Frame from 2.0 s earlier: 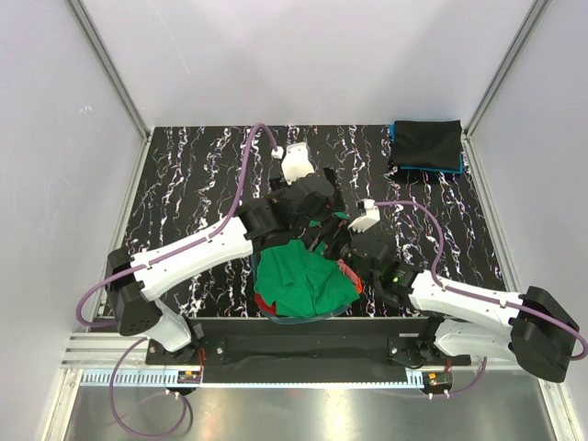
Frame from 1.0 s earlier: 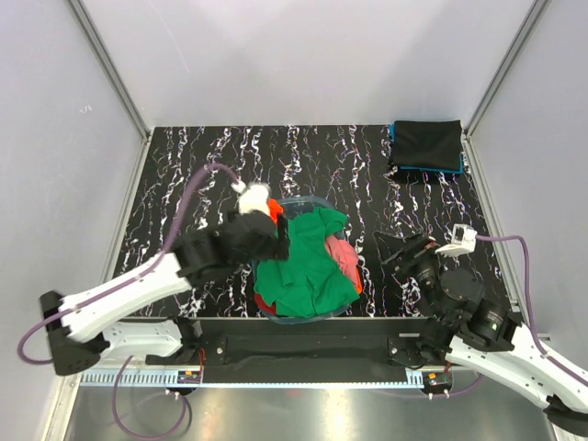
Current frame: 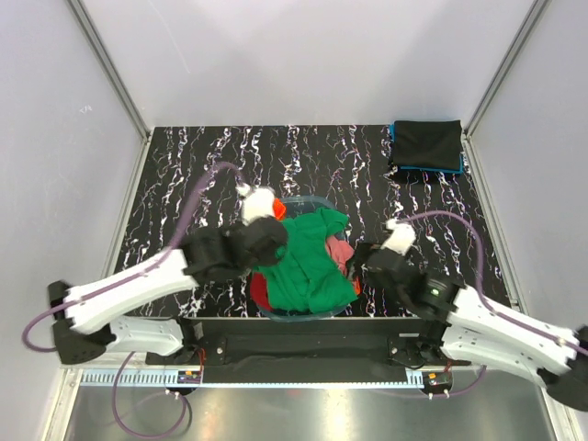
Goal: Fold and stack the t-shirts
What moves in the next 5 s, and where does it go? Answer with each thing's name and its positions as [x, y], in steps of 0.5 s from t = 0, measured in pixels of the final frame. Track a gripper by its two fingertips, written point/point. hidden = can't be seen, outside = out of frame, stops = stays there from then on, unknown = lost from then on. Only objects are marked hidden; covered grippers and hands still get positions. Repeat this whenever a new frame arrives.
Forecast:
green t-shirt: [306, 262] [245, 246] [189, 221] [180, 194] [190, 224] [213, 242] [221, 246] [213, 246] [193, 247] [175, 247] [168, 250]
clear blue plastic basket: [303, 258] [295, 256] [289, 257] [334, 242] [355, 243] [369, 242] [415, 236] [454, 232] stops
dark red t-shirt: [289, 260] [285, 253] [278, 253] [315, 244] [337, 245] [353, 247] [405, 246] [449, 244] stops
pink t-shirt: [337, 260] [323, 261] [317, 263] [358, 245] [384, 252] [399, 250] [439, 233] [468, 216] stops
orange t-shirt: [310, 251] [305, 248] [301, 250] [341, 236] [367, 241] [381, 239] [419, 232] [448, 224] stops
left gripper: [278, 253]/[274, 255] [153, 182]/[151, 187] [137, 106]/[135, 111] [129, 101]/[127, 107] [153, 147]/[151, 152] [184, 184]/[182, 190] [192, 196]/[190, 201] [180, 194]/[178, 200] [148, 192]/[146, 198] [120, 191]/[119, 197] [105, 193]/[103, 198]
right gripper: [350, 260]/[354, 278] [329, 248]/[329, 265] [325, 248]/[326, 263] [376, 235]/[379, 244] [374, 205]/[379, 212] [307, 199]/[312, 219] [334, 237]/[344, 256] [342, 252]/[356, 272] [284, 251]/[290, 271] [231, 250]/[230, 270] [245, 272]/[245, 278]

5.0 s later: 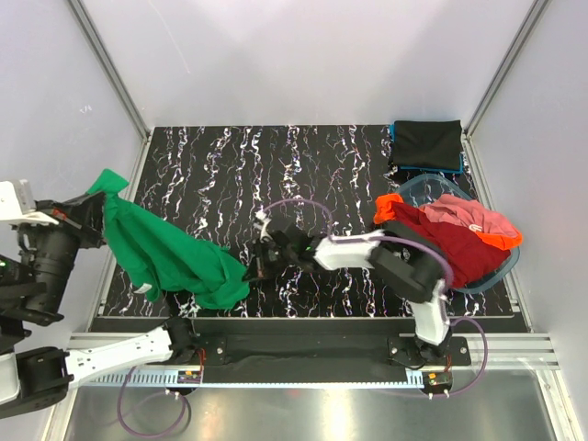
green t-shirt: [167, 250] [231, 245] [273, 277] [274, 277] [274, 277] [262, 270] [254, 247] [273, 242] [259, 268] [261, 284] [261, 287]
left gripper: [104, 193]/[102, 198] [118, 195]/[117, 200] [213, 263]/[210, 267] [213, 264]/[210, 268] [210, 261]/[207, 265] [197, 239]/[195, 244] [129, 198]/[127, 203] [109, 186]/[107, 192] [168, 219]/[166, 225] [189, 252]/[187, 257] [166, 263]/[164, 268]
right gripper: [246, 274]/[246, 278] [326, 231]/[328, 236] [325, 260]/[343, 262] [332, 302]/[343, 308] [326, 297]/[332, 306] [335, 278]/[337, 286] [378, 238]/[380, 243] [446, 214]/[447, 220] [380, 257]/[380, 270] [313, 249]/[322, 263] [293, 242]/[311, 242]

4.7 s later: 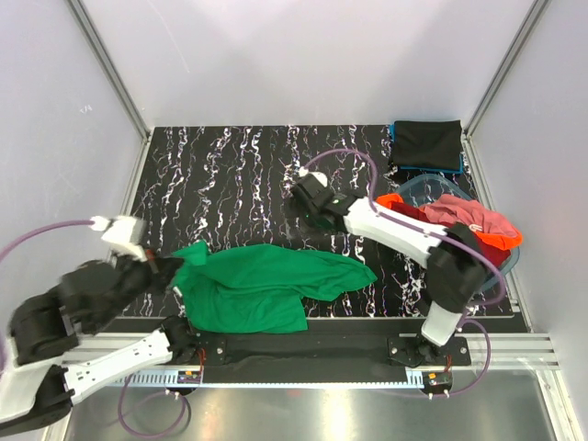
green t-shirt: [265, 286] [258, 288] [256, 289] [256, 256] [264, 235] [280, 242] stops
left gripper: [183, 260]/[181, 265] [154, 266]/[152, 270] [146, 269]/[144, 273] [166, 227]/[164, 232] [184, 216]/[182, 222] [191, 250]/[185, 271] [213, 241]/[198, 257] [236, 231]/[213, 234] [287, 200]/[264, 200] [334, 188]/[313, 184] [334, 192]/[321, 189]
right gripper: [289, 230]/[306, 237] [295, 250]/[314, 246] [305, 256]/[317, 253] [314, 200]/[319, 201] [329, 191]/[340, 194] [349, 238]/[369, 242] [334, 215]/[354, 219] [319, 191]/[338, 195] [347, 190]/[365, 194] [373, 193]/[390, 197] [370, 198]/[388, 204]

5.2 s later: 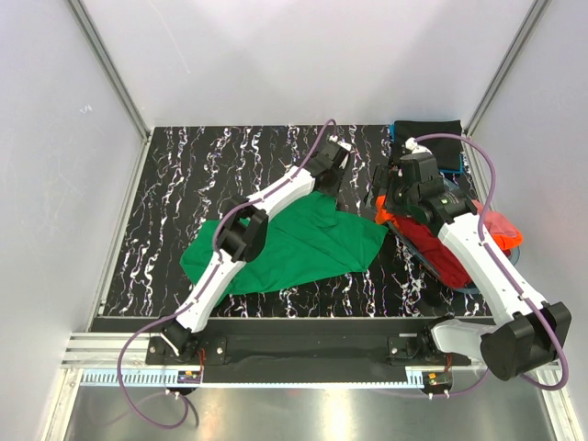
green t-shirt: [280, 243] [280, 243] [261, 240] [263, 245] [266, 251] [266, 253] [266, 253] [264, 228] [277, 259] [288, 255] [293, 239]
left gripper: [333, 194]/[323, 191] [319, 192]/[314, 190] [209, 175]/[207, 179] [206, 211]/[203, 221] [204, 248]/[201, 263] [201, 255]/[198, 268] [197, 247]/[195, 255] [143, 191]/[141, 195] [99, 175]/[98, 180] [156, 150]/[154, 154] [225, 124]/[219, 127]
right gripper: [368, 200]/[387, 208] [368, 205]/[385, 212] [356, 209]/[370, 216] [339, 202]/[356, 207] [323, 195]/[342, 198] [327, 195]/[342, 196] [342, 196]/[349, 196] [392, 165]/[394, 170] [461, 199]/[461, 205] [419, 183]/[421, 186] [361, 156]/[367, 157]

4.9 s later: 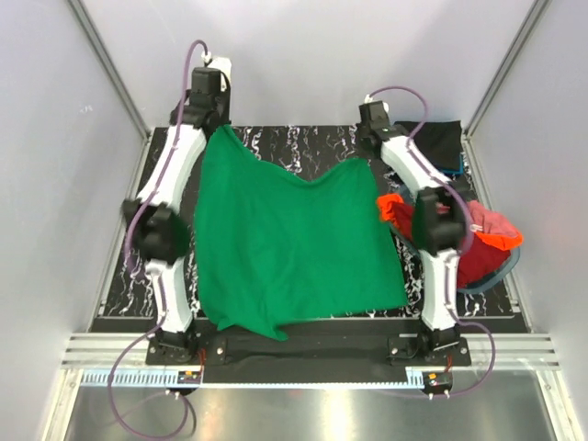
green t-shirt: [294, 241] [286, 224] [285, 220] [285, 220] [285, 220] [285, 220] [285, 220] [285, 218] [285, 214] [285, 210] [285, 204]
clear blue plastic basket: [454, 233] [454, 233] [455, 233] [468, 236] [477, 238] stops
dark red t-shirt: [450, 244] [450, 244] [451, 244] [462, 244] [470, 245] stops
pink t-shirt: [469, 216] [469, 216] [471, 216] [489, 227] [498, 235] stops
orange t-shirt: [448, 224] [448, 224] [450, 224] [468, 227] [479, 230] stops
left gripper: [226, 124]/[221, 126] [218, 125]/[199, 136] [224, 229]/[200, 237] [230, 272]/[209, 282] [239, 298]/[223, 309] [251, 308]/[238, 319] [264, 312]/[253, 323] [252, 302]/[249, 307] [244, 286]/[240, 291] [235, 271]/[231, 275] [228, 246]/[223, 249]
right gripper: [362, 155]/[367, 156] [351, 158]/[367, 161] [346, 206]/[365, 209] [366, 204]/[385, 208] [382, 199]/[401, 207] [380, 216]/[400, 224] [374, 239]/[394, 245] [376, 258]/[395, 269] [378, 246]/[391, 255] [379, 234]/[388, 240] [379, 213]/[383, 217]

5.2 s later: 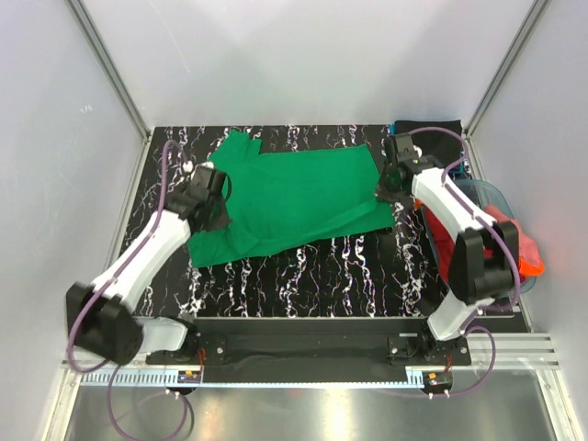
green t-shirt: [285, 198] [285, 193] [285, 193] [288, 196] [291, 198] [293, 202] [295, 212] stops
left gripper: [226, 225]/[220, 227] [229, 218]/[209, 225] [222, 254]/[204, 267] [210, 245]/[197, 256] [197, 234]/[190, 244] [188, 227]/[182, 237] [193, 228]/[176, 242] [203, 184]/[186, 201] [230, 133]/[214, 149] [251, 139]/[238, 152] [255, 143]/[248, 150]
right gripper: [376, 194]/[380, 198] [372, 193]/[390, 201] [370, 217]/[390, 223] [381, 221]/[395, 226] [392, 224]/[401, 228] [398, 229]/[406, 235] [385, 234]/[406, 250] [371, 191]/[392, 202] [344, 206]/[370, 217] [345, 213]/[371, 224] [345, 214]/[371, 225]

